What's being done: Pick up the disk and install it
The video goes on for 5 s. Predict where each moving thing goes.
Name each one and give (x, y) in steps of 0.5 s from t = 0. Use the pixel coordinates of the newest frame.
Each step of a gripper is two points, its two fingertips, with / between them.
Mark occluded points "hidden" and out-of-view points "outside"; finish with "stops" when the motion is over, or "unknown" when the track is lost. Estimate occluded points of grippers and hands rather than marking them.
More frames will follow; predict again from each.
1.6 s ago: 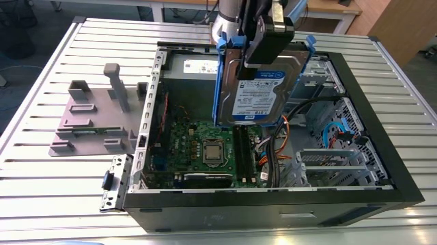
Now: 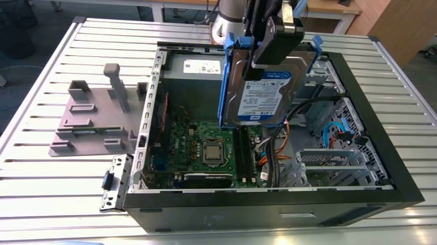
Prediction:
hard drive in blue caddy: (264, 87) (267, 88) (270, 89) (273, 90) (275, 90) (278, 92) (280, 94) (281, 93) (282, 94) (282, 94) (284, 96)
gripper: (248, 64)/(251, 78) (251, 64)/(254, 78) (254, 65)/(258, 78) (257, 65)/(261, 78) (260, 68)/(264, 82) (262, 71)/(266, 85) (263, 71)/(267, 86) (264, 71)/(267, 86) (264, 71)/(268, 86) (265, 73)/(269, 88) (267, 75)/(271, 91)

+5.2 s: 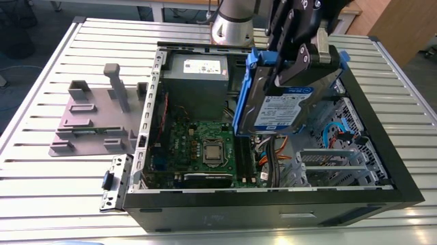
hard drive in blue caddy: (285, 97) (286, 98) (287, 99) (289, 100) (291, 101) (291, 101) (292, 101) (292, 101) (293, 101) stops
gripper: (268, 76)/(271, 92) (268, 77)/(272, 93) (271, 79)/(275, 94) (272, 79)/(276, 95) (273, 79)/(277, 95) (274, 79)/(278, 95) (274, 80)/(279, 95) (275, 80)/(279, 95) stops

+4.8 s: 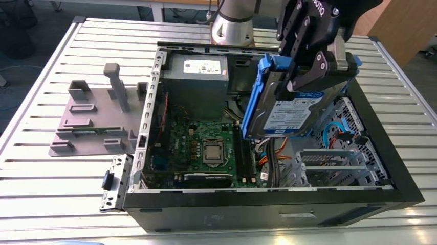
hard drive in blue caddy: (295, 102) (296, 102) (297, 102) (298, 102) (299, 102) (300, 102) (301, 103) (301, 103) stops
gripper: (278, 80)/(282, 96) (280, 80)/(284, 96) (280, 80)/(285, 96) (281, 80)/(286, 96) (282, 80)/(286, 96) (283, 81)/(287, 96) (284, 81)/(288, 96) (285, 81)/(289, 96) (286, 81)/(290, 97) stops

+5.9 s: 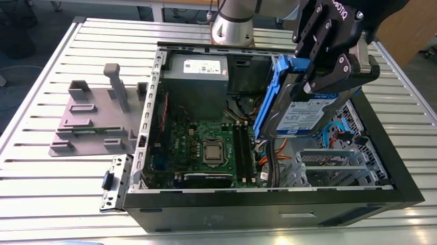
hard drive in blue caddy: (309, 103) (310, 104) (311, 106) (312, 107) (313, 108) (314, 109) (315, 109) (316, 110) stops
gripper: (293, 81)/(298, 97) (294, 82)/(299, 98) (294, 84)/(300, 100) (295, 85)/(301, 101) (296, 86)/(302, 102) (297, 87)/(303, 103) (298, 87)/(304, 104) (299, 88)/(305, 104) (300, 88)/(306, 104) stops

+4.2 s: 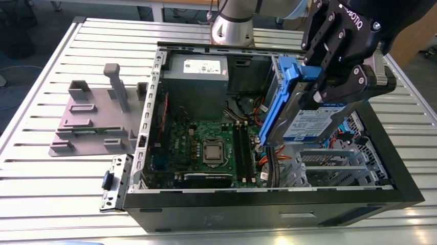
hard drive in blue caddy: (318, 110) (318, 111) (320, 111) (321, 112) (322, 112) (323, 112) (324, 112) (325, 112) stops
gripper: (301, 88)/(306, 105) (302, 89)/(307, 105) (303, 89)/(308, 105) (304, 89)/(310, 105) (305, 89)/(311, 106) (306, 90)/(312, 106) (307, 90)/(313, 106) (308, 90)/(314, 106) stops

